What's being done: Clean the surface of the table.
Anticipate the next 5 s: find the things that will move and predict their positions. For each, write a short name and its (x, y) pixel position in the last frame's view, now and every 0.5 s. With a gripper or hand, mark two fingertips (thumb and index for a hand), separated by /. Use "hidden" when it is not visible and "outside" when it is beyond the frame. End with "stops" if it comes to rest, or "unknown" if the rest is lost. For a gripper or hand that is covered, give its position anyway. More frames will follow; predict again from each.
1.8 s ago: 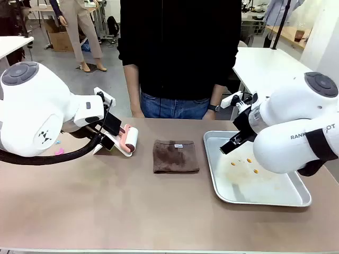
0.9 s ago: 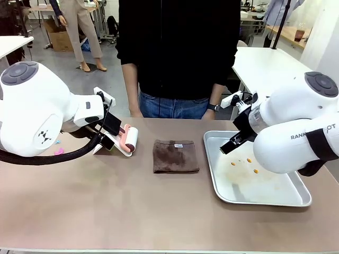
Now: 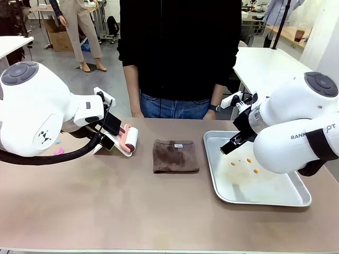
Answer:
robot's left gripper: (110, 149)/(92, 137) (105, 146)/(86, 134) (72, 121)/(50, 117) (4, 85)/outside outside outside outside outside (47, 81)/(32, 101) (97, 93)/(80, 107) (103, 104)/(85, 115)
robot's right gripper: (239, 138)/(222, 150) (248, 138)/(230, 149) (268, 130)/(251, 127) (321, 120)/(316, 96) outside outside outside (336, 135)/(337, 108) (282, 122)/(274, 100) (222, 132)/(203, 120) (199, 145)/(176, 137)

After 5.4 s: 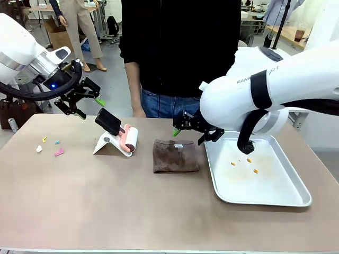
robot's left gripper: (104, 106)/(87, 118) (105, 107)/(87, 118) (113, 112)/(95, 122) (114, 113)/(97, 125) (116, 113)/(100, 127) (114, 114)/(98, 128) (112, 115)/(96, 129) (112, 116)/(96, 130) (112, 114)/(97, 128) (109, 120)/(103, 127) (110, 121)/(104, 127)
robot's right gripper: (198, 144)/(175, 134) (201, 145)/(178, 137) (205, 144)/(180, 141) (200, 141)/(176, 137) (198, 145)/(175, 143) (196, 146)/(173, 144) (200, 153)/(177, 153) (200, 155)/(177, 155) (200, 156)/(177, 155) (192, 158)/(181, 157) (184, 158)/(183, 158)

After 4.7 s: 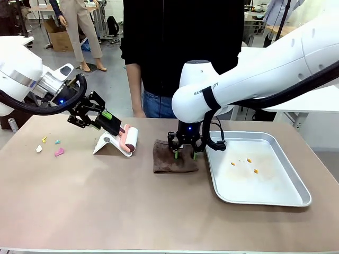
pink lint roller with black handle: (119, 131) (119, 131) (119, 130) (119, 122) (104, 112) (66, 100) (11, 122) hidden (0, 107) (0, 107) hidden
brown cloth: (175, 157) (175, 157) (175, 157) (171, 152) (178, 147) (201, 144) (258, 121) (296, 143) (304, 149) stops
hand on the left: (147, 123)/(142, 130) (147, 123)/(142, 130) (147, 123)/(143, 130) (147, 123)/(143, 130) (147, 123)/(143, 130) (147, 123)/(142, 130) (147, 123)/(142, 130) (147, 123)/(142, 130) (147, 123)/(142, 130) (147, 123)/(142, 130) (112, 103)/(104, 110)
robot's left gripper: (109, 123)/(106, 126) (109, 122)/(106, 126) (109, 121)/(106, 124) (110, 113)/(106, 116) (100, 108)/(97, 112) (47, 92)/(47, 98) outside outside outside outside outside
robot's right gripper: (191, 159)/(179, 158) (185, 158)/(181, 157) (184, 158)/(181, 157) (179, 154)/(177, 153) (171, 133)/(169, 132) (207, 137)/(206, 135) (265, 114)/(266, 111) (309, 136)/(310, 133) (315, 141)/(315, 138) stops

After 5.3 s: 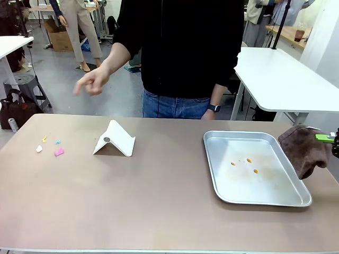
pink lint roller with black handle: hidden hidden hidden (0, 127) (2, 138) (6, 144) (12, 143) (17, 143) (24, 142) (34, 142) (47, 142)
hand on the left: (86, 88)/(75, 95) (86, 114)/(65, 120) (87, 115)/(65, 121) (87, 116)/(65, 122) (87, 117)/(65, 123) (93, 118)/(74, 125) (109, 120)/(96, 127) (124, 122)/(117, 129) (132, 125)/(129, 132) (129, 129)/(126, 136) (135, 124)/(131, 131)
hand on the right: (202, 125)/(204, 133) (202, 125)/(204, 133) (201, 125)/(203, 133) (200, 125)/(203, 133) (199, 125)/(202, 133) (198, 125)/(201, 132) (196, 124)/(199, 131) (194, 123)/(197, 130) (194, 124)/(197, 131) (195, 128)/(198, 135) (195, 128)/(198, 135)
robot's left gripper: outside outside outside outside outside outside outside outside (1, 137)/outside (15, 138)/(13, 142) (30, 140)/(28, 144)

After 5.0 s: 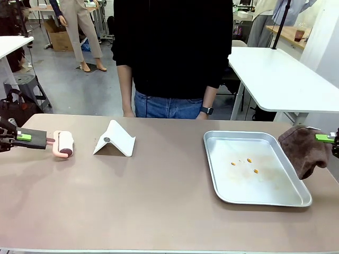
pink lint roller with black handle: (47, 142) (49, 139) (22, 122) (4, 126) (0, 136) (1, 137) (3, 136) (13, 133) (22, 128) (15, 115) (8, 102)
hand on the left: (135, 124)/(131, 131) (149, 122)/(145, 129) stops
hand on the right: (195, 128)/(198, 135) (208, 126)/(209, 133) (209, 126)/(211, 134) (208, 126)/(210, 134) stops
robot's left gripper: (30, 140)/(28, 144) (32, 136)/(30, 140) outside outside outside outside outside outside (8, 128)/(7, 133) (17, 124)/(16, 128) outside

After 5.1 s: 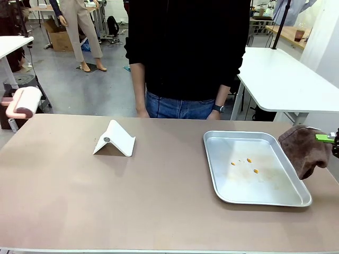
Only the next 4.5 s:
pink lint roller with black handle: (7, 99) (0, 119) hidden hidden hidden hidden hidden hidden hidden hidden
brown cloth: (305, 150) (305, 150) (305, 150) (305, 150) (305, 150) (300, 152) (286, 151) (281, 154) (279, 159) (277, 162)
robot's right gripper: (315, 142)/(316, 139) (315, 141)/(316, 139) (315, 141)/(316, 139) (315, 141)/(316, 139) (315, 141)/(316, 139) (311, 143)/(312, 140) (289, 143)/(288, 142) (288, 148)/(286, 147) (285, 152)/(282, 152) (271, 158)/(268, 157)

